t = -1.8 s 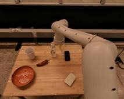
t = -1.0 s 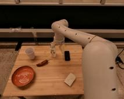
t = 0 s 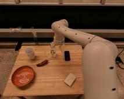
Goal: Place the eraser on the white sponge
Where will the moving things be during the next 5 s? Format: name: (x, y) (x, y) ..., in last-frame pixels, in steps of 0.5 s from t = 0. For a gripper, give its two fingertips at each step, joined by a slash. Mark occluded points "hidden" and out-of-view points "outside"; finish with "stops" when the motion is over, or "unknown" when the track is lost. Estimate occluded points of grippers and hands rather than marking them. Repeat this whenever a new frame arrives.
black eraser: (67, 56) (67, 56) (67, 56) (67, 56) (67, 56) (67, 56) (67, 56) (68, 56) (67, 57) (66, 58) (64, 59)
robot's right gripper: (62, 54)/(53, 47) (63, 54)/(53, 47) (68, 55)/(58, 48) (69, 56)/(59, 51) (72, 57)/(62, 52) (73, 58)/(63, 53) (71, 58)/(61, 53) (69, 59)/(62, 56) (67, 57)/(65, 57) (66, 57)/(65, 57) (63, 57)/(63, 57)

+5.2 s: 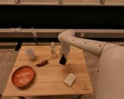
black eraser: (64, 60) (64, 62) (65, 64) (67, 67) (69, 73) (69, 78) (68, 80) (68, 80) (69, 78) (69, 78) (70, 77)
robot's right gripper: (63, 59)/(62, 58) (65, 64)/(64, 63) (65, 64)/(64, 63) (65, 65)/(65, 65) (69, 71)/(68, 71) (68, 78)/(67, 77) (67, 79)/(66, 79) (68, 78)/(66, 77) (71, 79)/(64, 74) (75, 80)/(64, 72) (76, 80)/(65, 71)

